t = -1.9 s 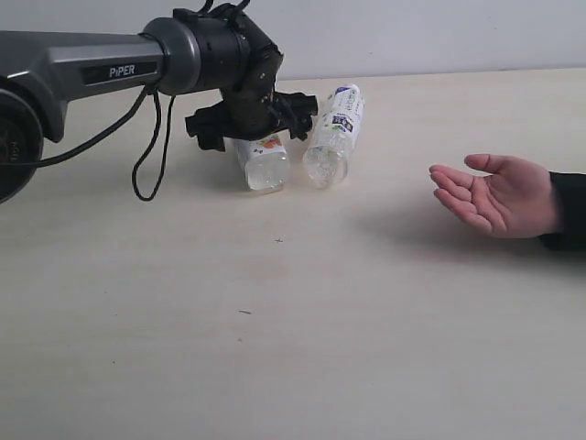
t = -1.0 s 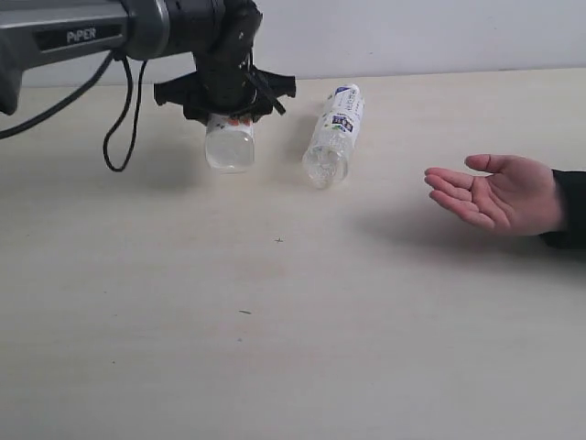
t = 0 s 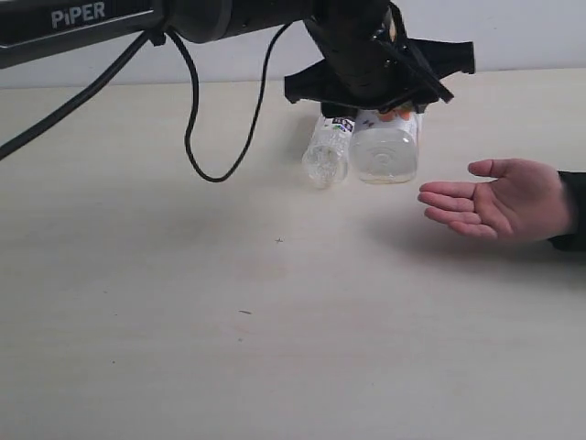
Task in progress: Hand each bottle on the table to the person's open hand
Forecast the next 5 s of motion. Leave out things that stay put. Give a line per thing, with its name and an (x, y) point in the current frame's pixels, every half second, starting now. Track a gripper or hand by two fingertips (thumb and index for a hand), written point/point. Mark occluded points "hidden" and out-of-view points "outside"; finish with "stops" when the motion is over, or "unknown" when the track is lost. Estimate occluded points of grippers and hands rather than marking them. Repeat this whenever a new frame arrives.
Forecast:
clear bottle with orange and white label: (385, 115) (480, 115) (486, 140) (491, 165) (497, 190) hidden hidden hidden hidden hidden hidden
black robot gripper: (353, 115)/(418, 110) (442, 122)/(516, 110) (448, 145)/(522, 133) (454, 168)/(528, 156) (461, 191)/(535, 179) (404, 167)/(472, 165) (347, 143)/(409, 151) (300, 119)/(357, 134) (295, 109)/(353, 124) stops
person's hand: (470, 168)/(421, 188) (478, 171)/(425, 193) (482, 172)/(428, 195) (486, 173)/(432, 196) (490, 174)/(435, 197) outside outside outside (505, 192)/(463, 219) (493, 196)/(445, 225) (484, 198)/(434, 228)

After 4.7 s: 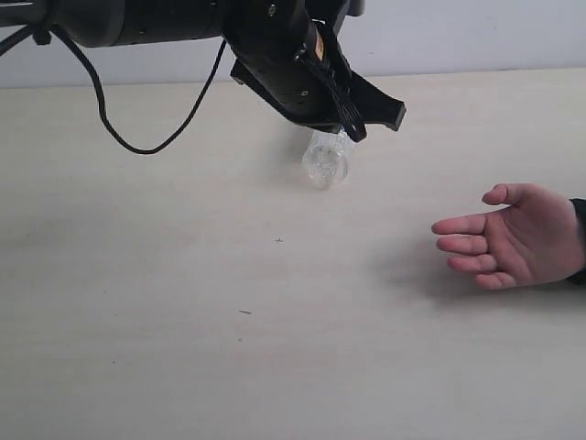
black robot gripper: (297, 111)/(354, 126) (299, 111)/(357, 125) (302, 110)/(360, 124) (303, 110)/(361, 124) (305, 122)/(362, 137) (309, 61)/(367, 74) (307, 82)/(367, 96) (299, 108)/(372, 130) (298, 123)/(371, 144) (297, 125)/(371, 146) (299, 130)/(368, 150)
person's hand: (484, 198)/(433, 228) (484, 198)/(434, 227) (483, 198)/(436, 226) (482, 195)/(435, 223) (481, 183)/(432, 209) (481, 184)/(431, 208) stops

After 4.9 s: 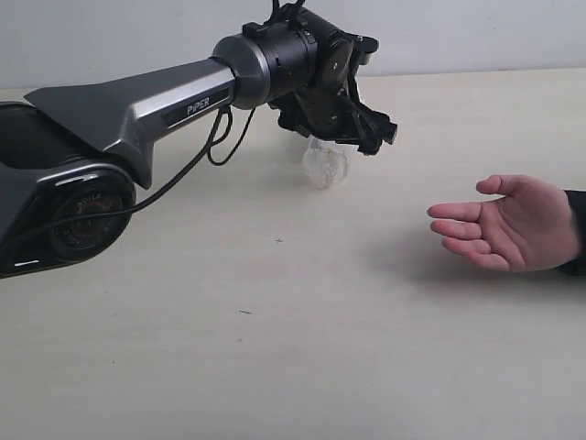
clear bottle with blue and white label: (335, 135) (338, 132) (340, 129) (353, 108) (424, 103) (461, 107) (448, 121) (482, 147) (508, 183) (510, 204) (511, 217)
black robot gripper: (298, 130)/(369, 150) (305, 131)/(366, 147) (313, 132)/(363, 143) (325, 116)/(375, 126) (392, 118)/(458, 131) (429, 125)/(503, 143) (423, 137)/(496, 159) (453, 160)/(517, 174) (476, 196)/(544, 196) (478, 220)/(544, 214) (481, 231)/(545, 221)
person's hand: (478, 187)/(428, 212) (476, 187)/(428, 212) (475, 187)/(427, 212) (474, 187)/(426, 212) (472, 178)/(425, 202) (474, 173)/(425, 195) (476, 172)/(428, 194) (482, 174)/(432, 198) (485, 179)/(432, 202) (490, 181)/(434, 202) (513, 178)/(434, 186)

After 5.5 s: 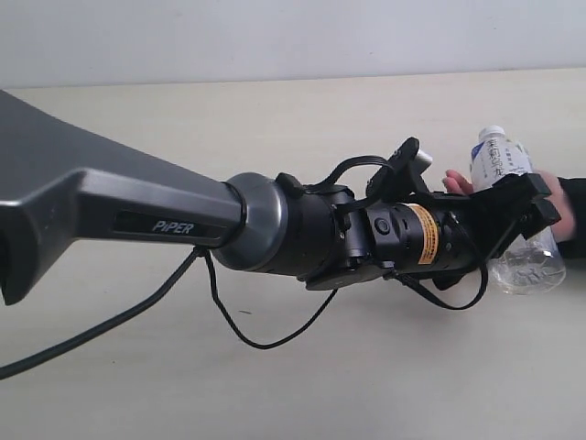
black robot gripper: (469, 244)/(558, 214) (468, 241)/(572, 201) (491, 216)/(568, 171) (487, 177)/(517, 164) (390, 155)/(401, 160) (204, 156)/(212, 177) (59, 147)/(60, 209) outside outside outside outside
person's hand: (530, 177)/(449, 172) (538, 167)/(458, 160) (566, 94)/(539, 127) outside outside outside outside outside outside outside outside

